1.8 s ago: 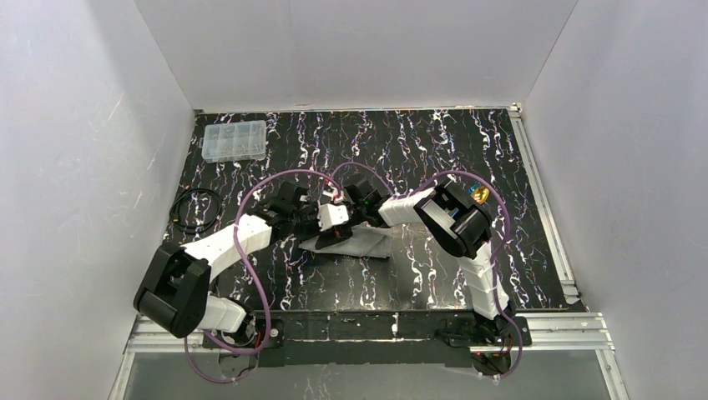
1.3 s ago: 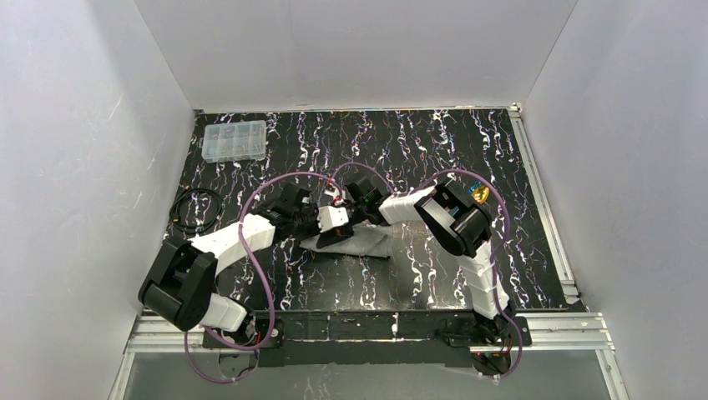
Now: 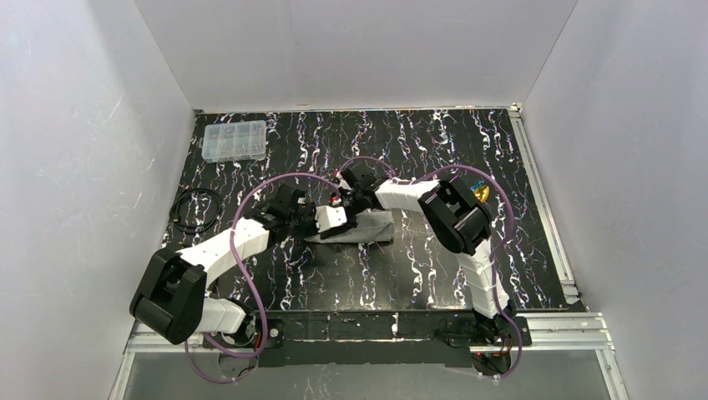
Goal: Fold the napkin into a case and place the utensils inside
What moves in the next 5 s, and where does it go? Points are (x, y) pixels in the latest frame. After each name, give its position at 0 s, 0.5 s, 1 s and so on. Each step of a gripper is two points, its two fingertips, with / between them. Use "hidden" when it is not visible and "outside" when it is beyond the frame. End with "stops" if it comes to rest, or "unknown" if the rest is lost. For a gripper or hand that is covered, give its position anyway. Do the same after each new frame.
right gripper: (322, 239)/(334, 233) (324, 233)/(336, 233) (327, 231)/(339, 232) (330, 227)/(343, 230) (326, 223)/(341, 228) (344, 202)/(352, 211) (369, 208)/(376, 213) (375, 224)/(384, 225) (372, 224)/(382, 224) (373, 227)/(382, 225) (373, 232)/(383, 230)

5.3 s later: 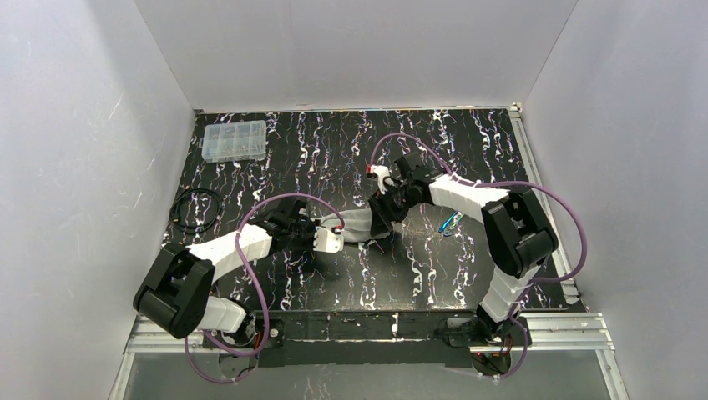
left gripper: (316, 240)/(322, 230) (316, 241)/(322, 231) (314, 245)/(321, 235) (311, 249)/(319, 238) (317, 245)/(324, 235) (334, 241)/(342, 233) (343, 241)/(351, 233) (342, 238)/(350, 231) (342, 237)/(350, 231) (339, 235)/(348, 229) (329, 232)/(339, 226)
right gripper: (372, 234)/(383, 233) (374, 224)/(380, 223) (374, 224)/(380, 223) (374, 224)/(379, 223) (374, 224)/(379, 223) (374, 224)/(380, 223) (375, 215)/(381, 217) (375, 198)/(383, 208) (374, 220)/(382, 220) (370, 224)/(379, 223) (360, 230)/(372, 227)

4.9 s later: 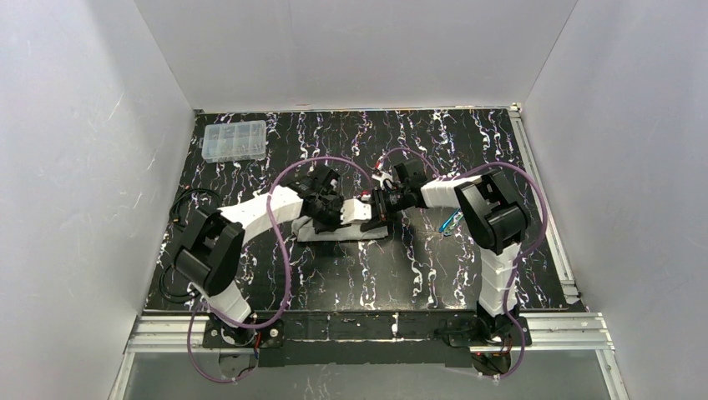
left gripper: (333, 231)/(342, 225) (319, 233)/(329, 227) (311, 231)/(322, 225) (306, 226)/(317, 220) (305, 225)/(316, 219) (304, 225)/(315, 219) (303, 225)/(314, 219) (302, 229)/(313, 222) (305, 233)/(315, 227) stops
right gripper: (361, 230)/(373, 227) (360, 230)/(371, 227) (348, 230)/(359, 227) (328, 230)/(341, 227) (322, 229)/(334, 227) (319, 228)/(332, 227) (316, 228)/(329, 227) (316, 224)/(329, 225) (323, 216)/(336, 221) (325, 210)/(337, 215) (322, 206)/(333, 212)

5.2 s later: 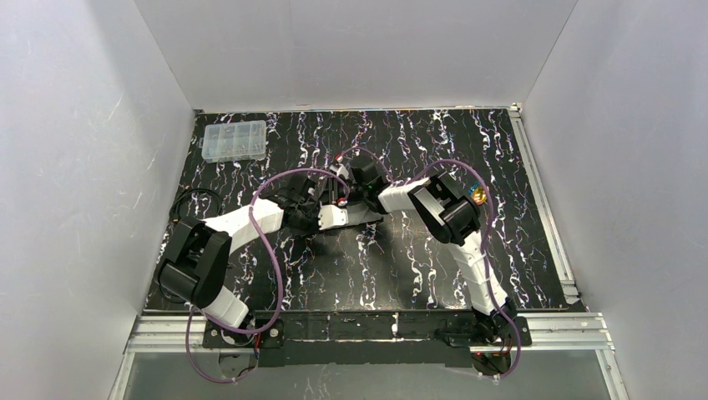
grey cloth napkin: (345, 217) (345, 217) (345, 217) (345, 216) (344, 215) (348, 216) (355, 229) (355, 249) (347, 244) (341, 241) (340, 241)
left gripper: (311, 233)/(319, 227) (306, 237)/(315, 230) (302, 241)/(311, 231) (301, 237)/(310, 224) (301, 231)/(309, 221) (307, 226)/(313, 217) (316, 228)/(321, 224) (312, 242)/(318, 240) (303, 240)/(309, 238) (292, 227)/(300, 227) (290, 216)/(300, 218)
right gripper: (321, 204)/(331, 211) (317, 209)/(327, 214) (312, 213)/(322, 217) (310, 215)/(320, 217) (311, 214)/(321, 216) (316, 204)/(325, 206) (329, 195)/(338, 196) (338, 215)/(348, 212) (336, 225)/(346, 223) (332, 232)/(341, 230) (327, 229)/(337, 229)

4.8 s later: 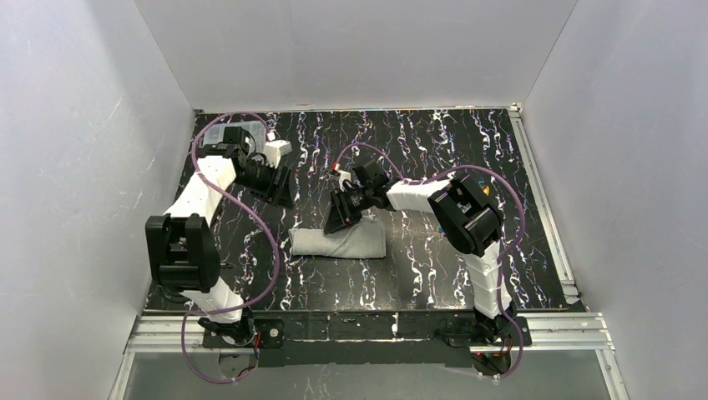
iridescent gold spoon: (466, 212) (466, 212) (466, 212) (466, 212) (466, 212) (466, 212) (466, 212) (453, 201) (414, 184) (367, 166) (358, 169)
left gripper: (282, 204)/(293, 207) (307, 241)/(314, 242) (302, 243)/(308, 243) (300, 238)/(307, 241) (293, 216)/(304, 221) (283, 202)/(295, 207) (273, 187)/(286, 192) (274, 186)/(288, 190) (294, 181)/(306, 186) (334, 197)/(341, 200) (331, 202)/(335, 201)
right gripper: (324, 232)/(334, 231) (332, 222)/(343, 224) (352, 244)/(363, 244) (354, 239)/(371, 237) (380, 219)/(399, 217) (426, 208)/(440, 210) (472, 197)/(482, 203) (470, 190)/(475, 195) (433, 168)/(436, 174) (388, 146)/(393, 155) (371, 142)/(382, 153)

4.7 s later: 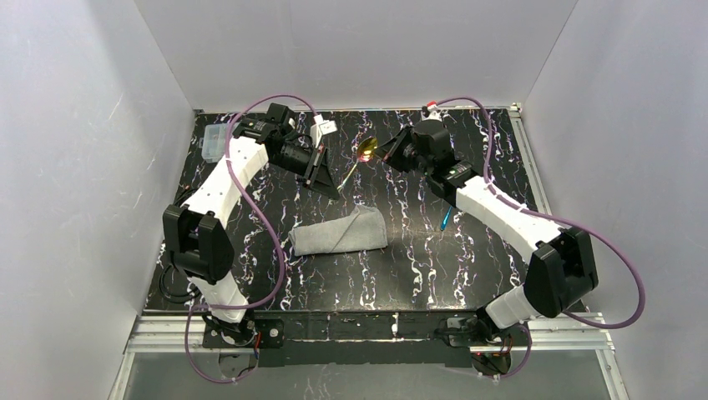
iridescent gold spoon: (357, 164) (360, 173) (356, 188) (356, 199) (362, 218) (375, 236) (372, 234) (365, 231) (354, 233) (344, 235) (341, 237)
left gripper: (335, 198)/(340, 198) (328, 205)/(331, 203) (323, 216)/(326, 213) (317, 218)/(323, 218) (307, 225)/(314, 227) (296, 236)/(302, 238) (295, 239)/(300, 241) stops
right gripper: (376, 148)/(384, 159) (366, 137)/(379, 147) (372, 167)/(383, 171) (378, 182)/(385, 186) (389, 204)/(394, 208) (400, 225)/(405, 228) (398, 224)/(402, 227) (391, 222)/(395, 227) (380, 225)/(383, 229) (368, 227)/(373, 231) (378, 208)/(387, 213)

